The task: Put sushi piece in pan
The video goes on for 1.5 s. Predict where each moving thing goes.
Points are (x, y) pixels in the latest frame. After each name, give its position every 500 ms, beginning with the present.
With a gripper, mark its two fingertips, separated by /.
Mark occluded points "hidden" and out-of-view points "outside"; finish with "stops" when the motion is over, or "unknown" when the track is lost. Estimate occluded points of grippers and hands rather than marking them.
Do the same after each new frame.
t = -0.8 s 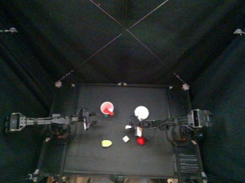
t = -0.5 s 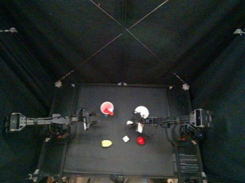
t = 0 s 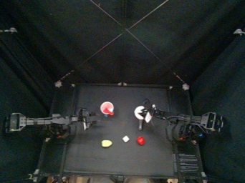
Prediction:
right gripper: (137, 113)/(140, 110) (139, 114)/(141, 110) (141, 115)/(141, 110) (142, 116)/(142, 110)

